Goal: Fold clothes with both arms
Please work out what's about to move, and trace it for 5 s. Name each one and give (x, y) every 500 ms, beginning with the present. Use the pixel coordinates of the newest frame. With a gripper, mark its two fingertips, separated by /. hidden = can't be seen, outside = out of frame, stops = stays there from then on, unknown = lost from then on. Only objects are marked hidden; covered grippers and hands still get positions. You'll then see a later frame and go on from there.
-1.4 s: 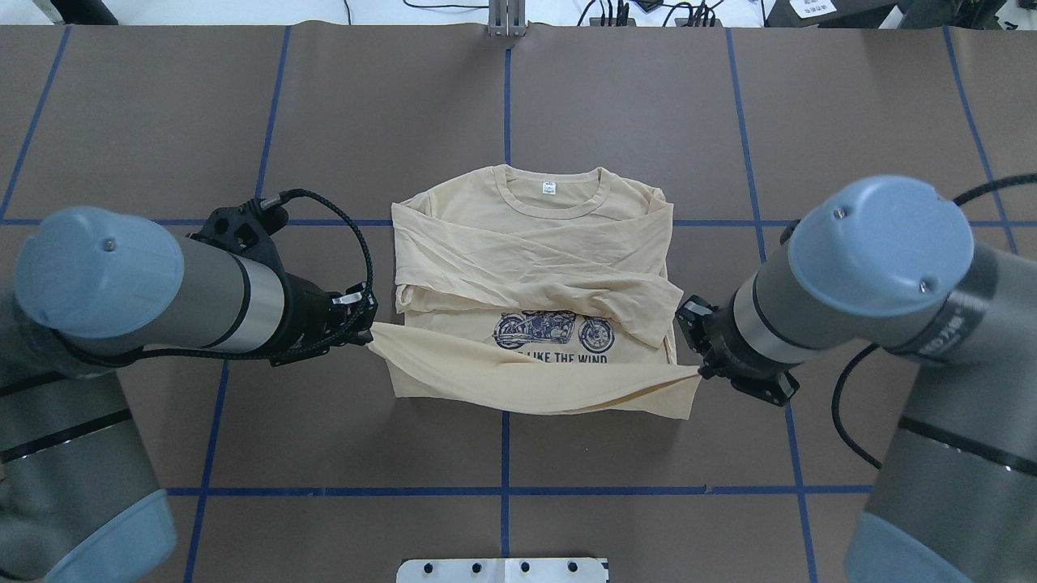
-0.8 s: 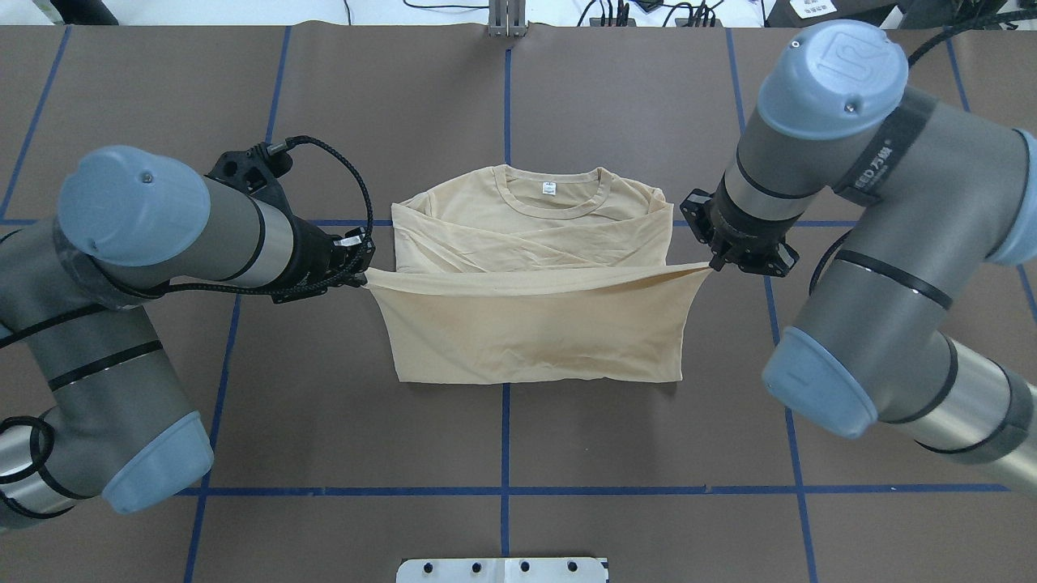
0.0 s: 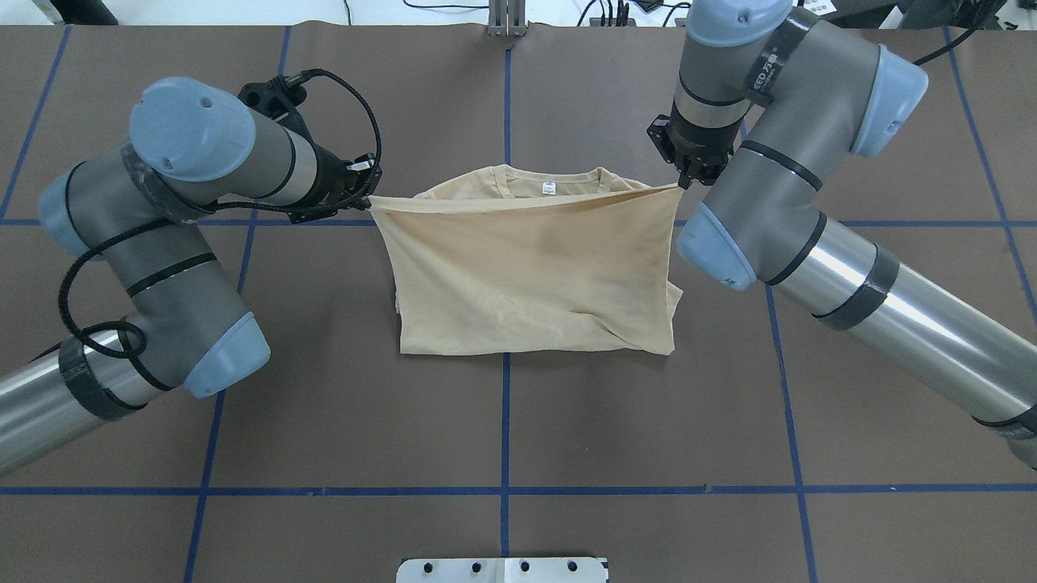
robot's left gripper: (365, 201)/(365, 201) (378, 183)/(379, 183) (377, 182)/(378, 182) (380, 182)/(380, 182) (377, 184)/(389, 177) (377, 177)/(397, 166) (364, 171)/(385, 158) (353, 173)/(374, 160) (345, 179)/(366, 165) stops
robot's right gripper: (685, 184)/(685, 184) (677, 179)/(677, 179) (674, 175)/(674, 175) (676, 175)/(676, 175) (668, 177)/(669, 177) (647, 162)/(673, 175) (666, 192)/(702, 217) (659, 261)/(692, 291) (642, 297)/(673, 326) (646, 307)/(672, 332) (659, 317)/(663, 320)

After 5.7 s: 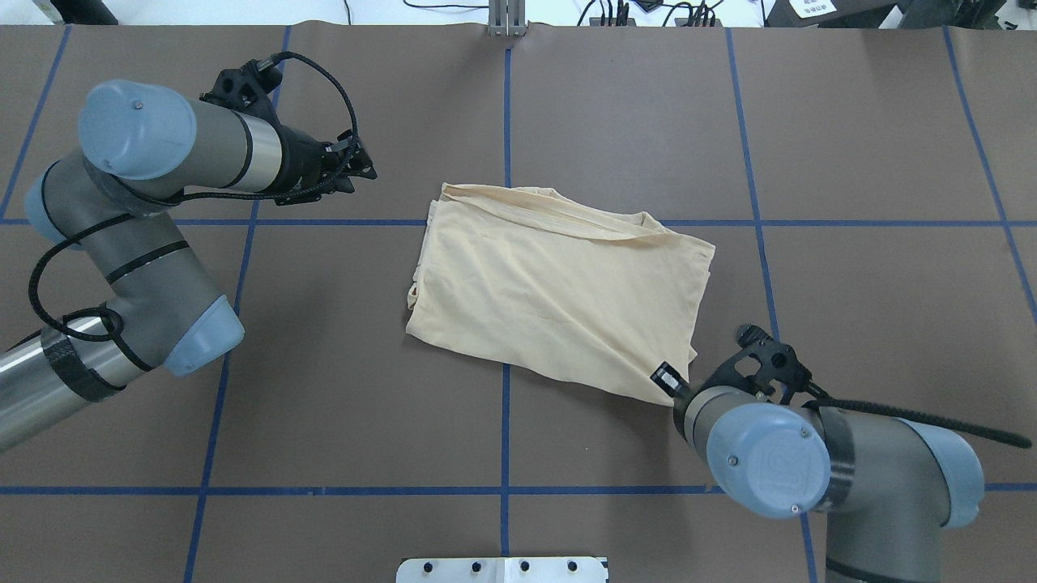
cream T-shirt: (562, 290) (595, 352) (604, 382) (604, 392) (604, 392) (604, 392) (604, 392) (604, 392) (594, 387) (571, 376) (502, 328)
robot's left gripper: (352, 185)/(373, 172) (370, 207)/(392, 194) (395, 255)/(419, 242) (405, 311)/(432, 300) (416, 363)/(446, 354) (419, 365)/(448, 356) (423, 360)/(451, 352) (427, 359)/(455, 351) (441, 355)/(444, 354) (413, 302)/(413, 302) (383, 202)/(384, 202)
robot's right gripper: (683, 390)/(684, 391) (683, 514)/(684, 515) (672, 548)/(687, 564) (669, 500)/(721, 562) (689, 406)/(749, 463) (702, 376)/(763, 428) (705, 371)/(766, 422) (706, 370)/(766, 421) (705, 370)/(766, 422) (707, 369)/(767, 420) (699, 362)/(758, 413)

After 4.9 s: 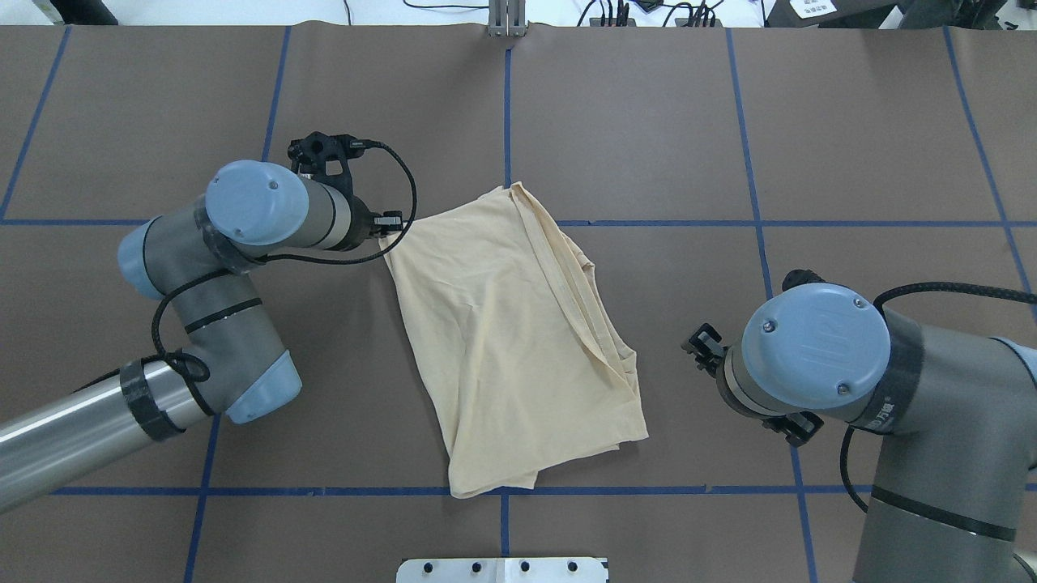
cream T-shirt: (510, 340) (483, 301) (480, 296) (480, 296) (480, 296) (480, 296) (480, 296) (480, 295) (482, 293) (485, 296) (488, 301)
robot's left gripper: (383, 231)/(383, 231) (398, 161)/(399, 161) (377, 155)/(398, 153) (359, 162)/(382, 160) (360, 162)/(384, 159) (361, 162)/(385, 160) (359, 163)/(383, 161) (358, 163)/(382, 161) (350, 184)/(373, 177) (354, 296)/(374, 281) (381, 383)/(400, 363)
robot's right gripper: (706, 365)/(766, 417) (653, 349)/(707, 399) (594, 368)/(638, 422) (559, 375)/(588, 435) (550, 372)/(572, 429) (549, 380)/(569, 432) (552, 396)/(560, 418) (553, 389)/(554, 392) (559, 386)/(560, 389) (568, 402)/(569, 405) (569, 404)/(570, 407)

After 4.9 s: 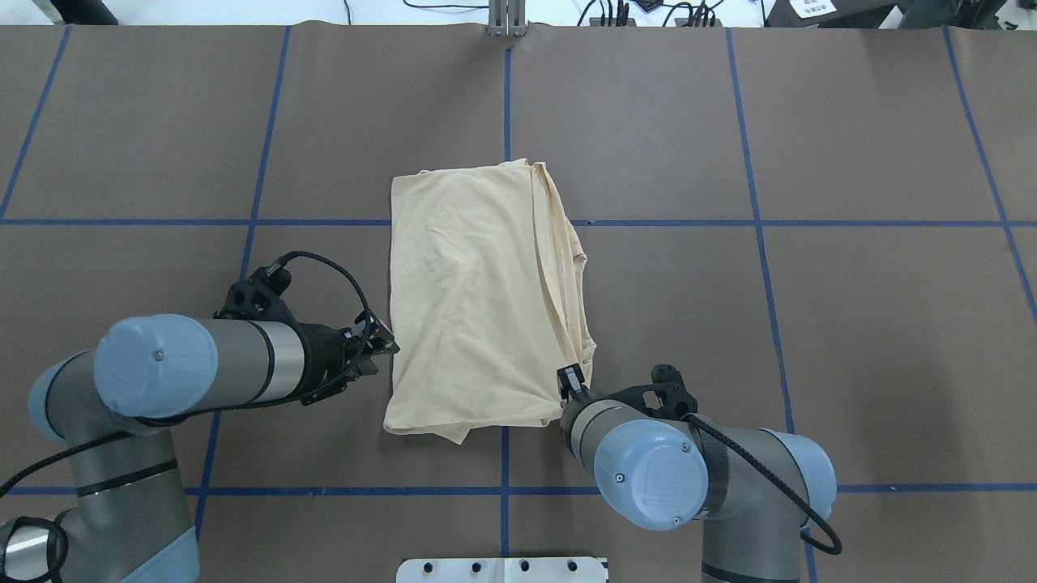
cream T-shirt: (488, 301) (488, 301) (488, 301) (488, 303) (489, 305) (490, 308) (496, 319) (507, 340) (509, 321) (509, 299) (506, 295)
robot's left gripper: (377, 369)/(397, 350) (378, 395)/(399, 375) (381, 425)/(401, 405) (385, 440)/(403, 423) (397, 440)/(397, 440) (402, 449)/(402, 449) (406, 456)/(406, 456) (407, 468)/(407, 468) (393, 370)/(393, 370) (397, 299)/(397, 299) (405, 268)/(405, 268)
robot's right gripper: (569, 404)/(570, 407) (569, 404)/(570, 407) (569, 405)/(570, 408) (568, 404)/(569, 407) (568, 404)/(569, 407) (568, 404)/(569, 407) (580, 415)/(581, 418) (597, 426)/(598, 430) (607, 343)/(608, 346) (594, 273)/(594, 276) (569, 237)/(570, 240)

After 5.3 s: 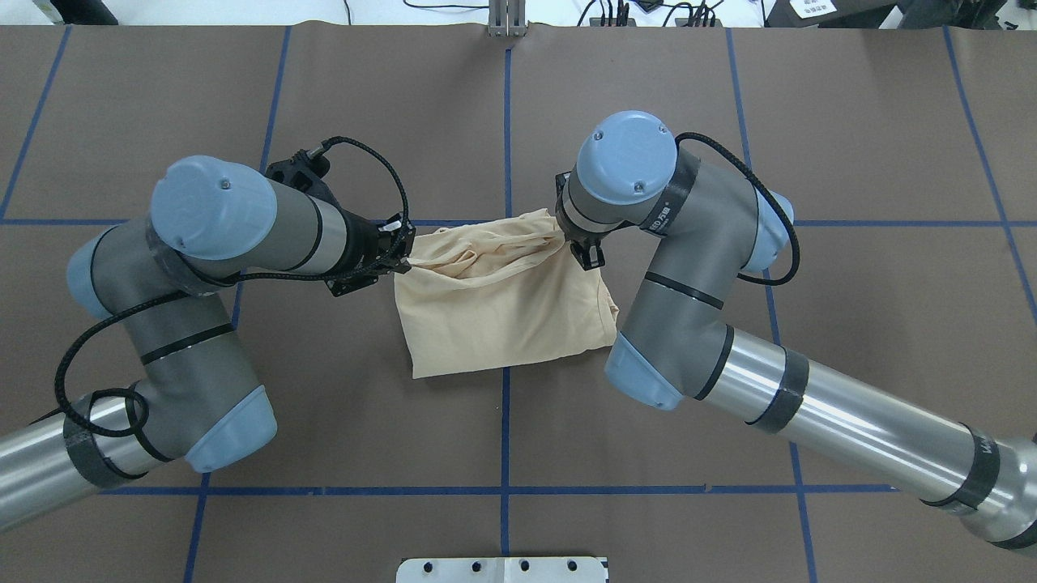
robot's left gripper: (402, 242)/(402, 242) (376, 198)/(389, 190) (348, 176)/(377, 160) (280, 159)/(312, 152) (115, 144)/(149, 150) outside outside outside outside outside outside
robot's right gripper: (568, 223)/(569, 225) (564, 185)/(573, 202) (586, 112)/(619, 157) (687, 96)/(733, 132) (851, 68)/(913, 87) outside outside outside outside outside outside

